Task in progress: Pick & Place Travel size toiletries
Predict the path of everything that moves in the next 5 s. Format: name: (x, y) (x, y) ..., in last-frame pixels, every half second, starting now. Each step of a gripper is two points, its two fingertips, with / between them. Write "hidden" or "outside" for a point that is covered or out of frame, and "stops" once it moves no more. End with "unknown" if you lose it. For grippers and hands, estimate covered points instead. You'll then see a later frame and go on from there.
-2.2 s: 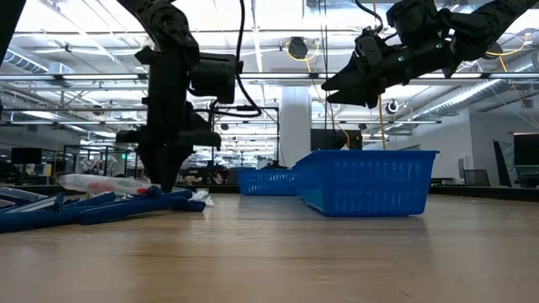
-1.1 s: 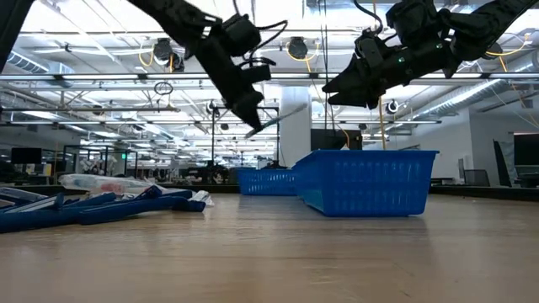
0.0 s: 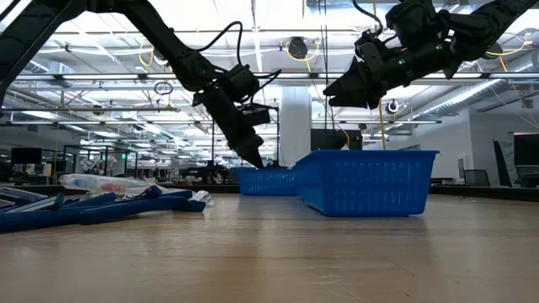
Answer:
wrapped blue toothbrush: (109, 184) (109, 184) (109, 184) (109, 184) (112, 183) (160, 158) (229, 116) (257, 95) (275, 87) (281, 103) (274, 138)
robot's left gripper: (261, 164)/(263, 167) (225, 129)/(232, 134) (136, 174)/(147, 176) (118, 192)/(129, 196) (124, 194)/(129, 195) (175, 165)/(175, 165) (255, 111)/(255, 111) (266, 90)/(267, 90) (282, 69)/(283, 69) (288, 124)/(288, 124) (279, 144)/(279, 144)

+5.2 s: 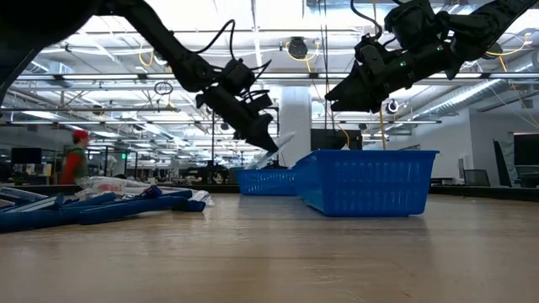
wrapped blue toothbrush: (271, 151) (272, 153) (274, 153) (275, 163) (275, 169) stops
wrapped red toothbrush: (136, 189) (136, 189) (136, 189) (136, 189) (136, 189) (136, 189) (136, 189) (136, 189) (136, 189) (135, 188) (184, 160)
robot's left gripper: (278, 149)/(278, 149) (281, 151)/(281, 151) (278, 153)/(280, 153) (274, 152)/(280, 154) (269, 127)/(279, 132) (208, 127)/(215, 125) (151, 171)/(158, 174) (139, 192)/(149, 195) (139, 196)/(150, 202) (139, 199)/(145, 201) (197, 164)/(198, 164)

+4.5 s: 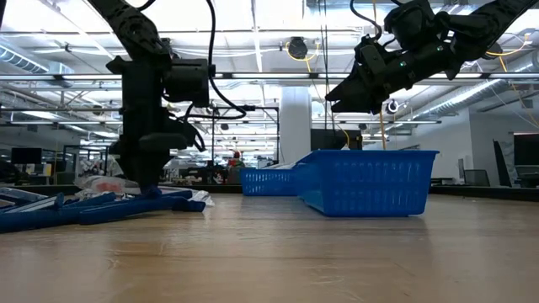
wrapped red toothbrush: (135, 188) (184, 160) (244, 122) (268, 96) (268, 121) (269, 146) (268, 164) stops
small white toothpaste tube: (91, 196) (91, 196) (91, 196) (91, 196) (91, 196) (91, 196) (91, 196) (91, 196) (91, 196) (96, 196) (102, 195)
robot's left gripper: (139, 199)/(145, 201) (197, 164)/(198, 164) (249, 132)/(249, 132) (280, 83)/(281, 84) (278, 142)/(278, 142) (274, 155)/(274, 155) (272, 156)/(276, 157) (270, 131)/(281, 132) (220, 105)/(228, 102) (133, 165)/(137, 167) (88, 196)/(90, 201)
robot's right gripper: (328, 99)/(332, 109) (328, 99)/(333, 109) (328, 99)/(333, 109) (328, 99)/(332, 109) (328, 100)/(332, 109) (328, 100)/(332, 109) (328, 100)/(332, 109) (328, 100)/(333, 109) (328, 100)/(332, 109) (328, 98)/(331, 108) (322, 84)/(326, 94)

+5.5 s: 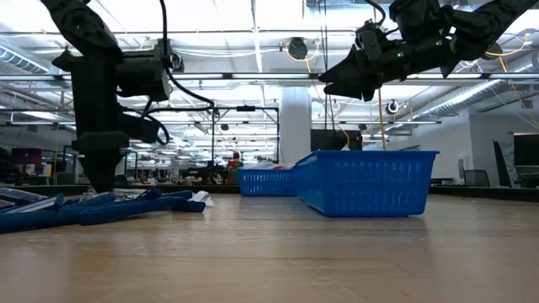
small white toothpaste tube: (108, 194) (198, 140) (272, 69) (310, 54) (323, 49) (323, 52) (330, 88) (334, 123) (334, 139) hidden hidden
robot's left gripper: (102, 207)/(102, 208) (182, 155)/(183, 155) (270, 76)/(270, 75) (310, 76)/(310, 75) (321, 66)/(321, 64) (321, 69)/(321, 67) (293, 83)/(302, 84) (266, 110)/(279, 113) (264, 115)/(275, 118) (241, 134)/(249, 140) (151, 184)/(153, 188)
robot's right gripper: (321, 80)/(324, 90) (321, 76)/(322, 86) (319, 61)/(317, 72) (318, 49)/(315, 62) (318, 52)/(315, 60) (317, 56)/(316, 57) (325, 90)/(325, 90) (333, 130)/(333, 131) (330, 136)/(330, 138) stops

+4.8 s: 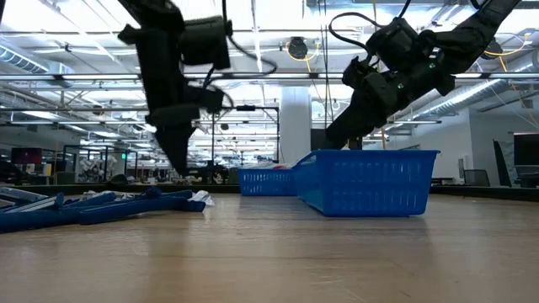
small dark-printed toothpaste tube: (83, 201) (83, 201) (83, 201) (84, 201) (185, 137) (264, 88) (296, 82) (302, 71) stops
robot's left gripper: (176, 170)/(179, 175) (103, 189)/(103, 194) (67, 204)/(64, 209) (79, 214)/(78, 215) (183, 145)/(183, 145) (266, 96)/(266, 96) (302, 84)/(302, 83) (306, 77)/(306, 76) (307, 75)/(307, 74) stops
robot's right gripper: (329, 133)/(328, 138) (329, 133)/(329, 138) (329, 133)/(329, 139) (329, 133)/(329, 139) (321, 122)/(322, 128) (306, 84)/(306, 92) (305, 75)/(303, 84) (303, 63)/(301, 72) (301, 60)/(299, 69) (298, 63)/(297, 69) (297, 64)/(297, 64)

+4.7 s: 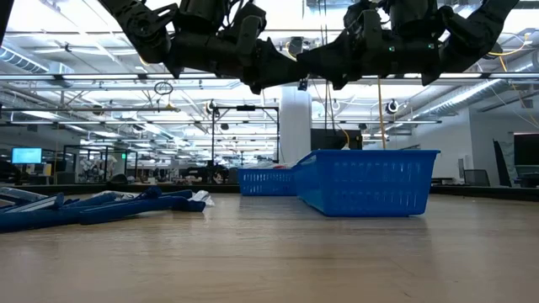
small dark-printed toothpaste tube: (304, 67) (303, 68) (304, 78) (319, 112) (329, 137) hidden hidden hidden hidden hidden hidden
robot's left gripper: (308, 72)/(308, 71) (307, 74)/(308, 73) (304, 82)/(306, 80) (276, 108)/(289, 110) (269, 117)/(283, 116) (269, 119)/(283, 118) (238, 170)/(246, 168) (184, 194)/(205, 191) (147, 193)/(166, 199) (143, 200)/(165, 202) (192, 179)/(213, 173)
robot's right gripper: (297, 63)/(297, 65) (297, 64)/(297, 65) (298, 73)/(298, 74) (317, 117)/(317, 117) (326, 134)/(326, 135) (325, 131)/(325, 135) (322, 127)/(323, 132) (319, 121)/(319, 127) stops

